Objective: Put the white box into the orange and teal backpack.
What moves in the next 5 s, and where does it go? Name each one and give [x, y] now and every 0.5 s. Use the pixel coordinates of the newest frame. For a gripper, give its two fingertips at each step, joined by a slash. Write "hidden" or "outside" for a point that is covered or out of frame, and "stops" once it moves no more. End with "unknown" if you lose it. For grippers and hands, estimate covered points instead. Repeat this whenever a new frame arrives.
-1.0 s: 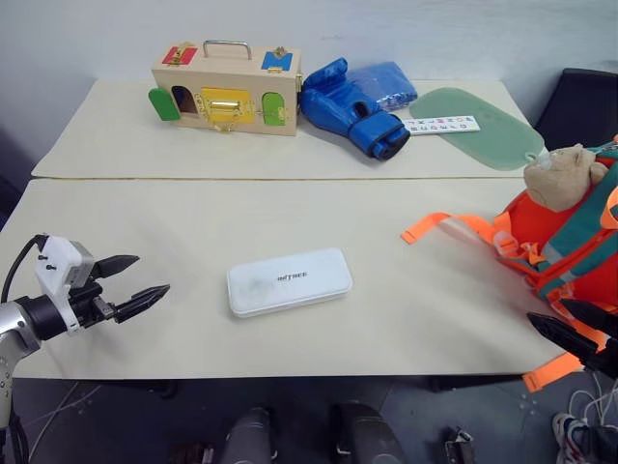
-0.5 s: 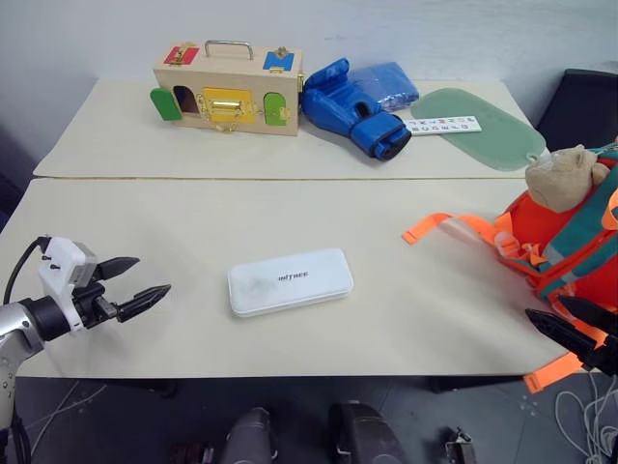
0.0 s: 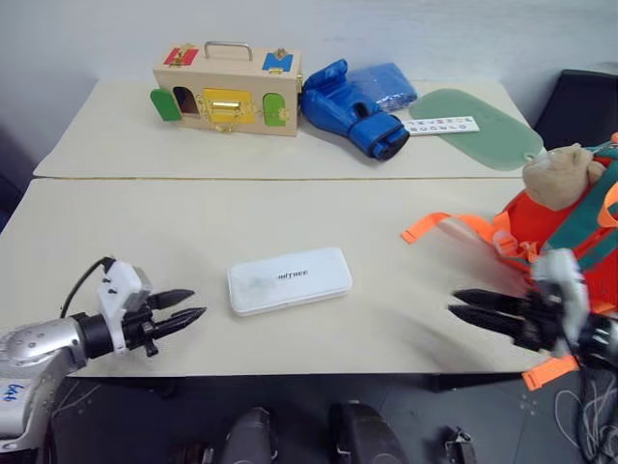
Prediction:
white box: [290, 281] [290, 281] [295, 279] [295, 280] [297, 280] [305, 277] [308, 272] [311, 253] [313, 223] [302, 202] [254, 171]
orange and teal backpack: [579, 234] [579, 239] [579, 239] [579, 239] [579, 239] [579, 239] [579, 239] [579, 239] [579, 236] [577, 225] [523, 205]
tan plush toy zipper charm: [560, 176] [562, 178] [562, 178] [562, 178] [562, 178] [562, 178] [562, 178] [562, 178] [561, 175] [555, 162] [477, 157]
left gripper: [194, 292]/[207, 309] [221, 288]/[223, 290] [230, 278]/[232, 281] [224, 274]/[226, 275] [229, 275]/[234, 271] [263, 277]/[274, 269] [275, 272]/[284, 267] [275, 258]/[283, 253] [274, 237]/[281, 231] [271, 219]/[277, 213] [233, 190]/[238, 183]
right gripper: [452, 294]/[447, 307] [368, 271]/[365, 274] [359, 281]/[358, 283] [362, 285]/[361, 288] [365, 281]/[363, 283] [367, 286]/[365, 288] [367, 287]/[365, 290] [434, 298]/[422, 306] [532, 279]/[512, 289] [523, 223]/[515, 224] [465, 223]/[458, 228]

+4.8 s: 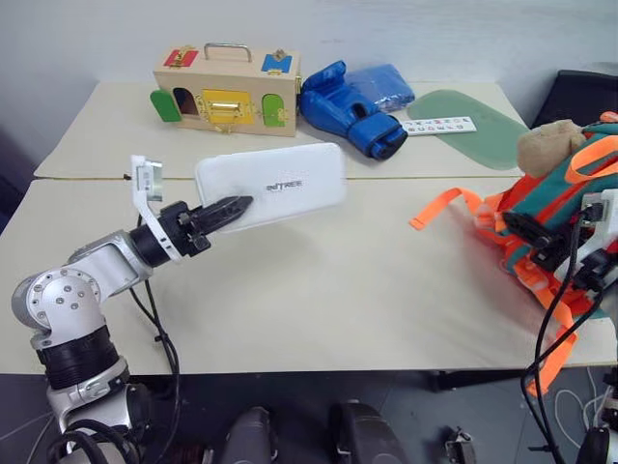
white box: [271, 187] [229, 147] [274, 140] hidden hidden hidden hidden hidden hidden hidden hidden
orange and teal backpack: [576, 215] [444, 191] [423, 210] [427, 212] [431, 215] [420, 212] [404, 208] [405, 206] [402, 206] [393, 209] [388, 206]
tan plush toy zipper charm: [549, 150] [369, 167] [350, 199] [348, 201] [347, 204] [338, 205] [327, 207] [329, 198] [320, 190] [277, 199] [266, 235]
left gripper: [248, 205]/[254, 198] [210, 168]/[214, 160] [242, 168]/[248, 160] [313, 184]/[320, 182] [384, 199]/[391, 204] [354, 189]/[360, 215] [284, 174]/[287, 219] [312, 166]/[324, 223] [314, 171]/[326, 205] [269, 188]/[276, 207] [261, 222]/[269, 242]
right gripper: [508, 213]/[502, 215] [400, 240]/[391, 247] [391, 279]/[383, 286] [388, 282]/[379, 288] [384, 284]/[375, 291] [376, 278]/[368, 285] [369, 274]/[361, 279] [365, 270]/[356, 276] [364, 270]/[356, 276] [375, 274]/[367, 280] [377, 268]/[369, 272]

